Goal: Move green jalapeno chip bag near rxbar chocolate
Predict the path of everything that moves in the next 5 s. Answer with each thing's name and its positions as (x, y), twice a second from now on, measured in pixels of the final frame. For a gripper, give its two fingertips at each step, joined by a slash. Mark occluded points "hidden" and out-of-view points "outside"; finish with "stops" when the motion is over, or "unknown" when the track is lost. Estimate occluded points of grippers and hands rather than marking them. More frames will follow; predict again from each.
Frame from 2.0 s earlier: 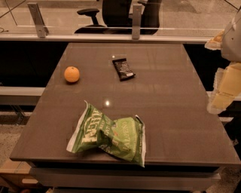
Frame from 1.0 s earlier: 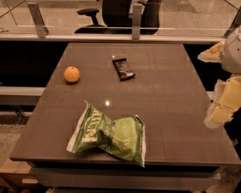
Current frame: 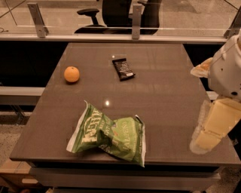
green jalapeno chip bag: (108, 134) (108, 134) (108, 134) (108, 134) (108, 134) (108, 134) (106, 136) (103, 140) (102, 138) (103, 136) (105, 126)
robot gripper with yellow fingers: (197, 151)/(191, 72) (174, 152)/(176, 77) (152, 152)/(161, 82) (135, 154)/(148, 88) (127, 158)/(140, 99) (121, 167)/(132, 109) (116, 168)/(124, 121) (116, 159)/(120, 131) (115, 153)/(118, 136) (116, 150)/(119, 133) (117, 140)/(120, 124)

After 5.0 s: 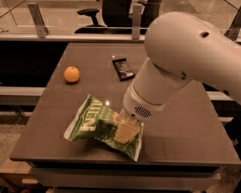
green jalapeno chip bag: (105, 126) (110, 111) (118, 97) (127, 81) (133, 70) (137, 64) (141, 60) (148, 51) (149, 49) (146, 50) (145, 54)
robot gripper with yellow fingers: (117, 140)/(120, 124) (122, 124)/(125, 108) (130, 109)/(133, 94) (137, 94)/(141, 79) (142, 82)/(145, 68) (144, 75)/(148, 61) (146, 72)/(150, 59) (150, 63)/(154, 51) (150, 59)/(155, 49) (148, 58)/(153, 49) (147, 61)/(152, 52)

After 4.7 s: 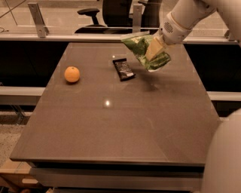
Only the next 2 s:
green jalapeno chip bag: (145, 51) (145, 55) (144, 58) (143, 61) (142, 61)
robot gripper with yellow fingers: (147, 59)/(152, 50) (147, 62)/(152, 53) (146, 65)/(151, 56) (145, 67)/(150, 58) (143, 67)/(149, 59)

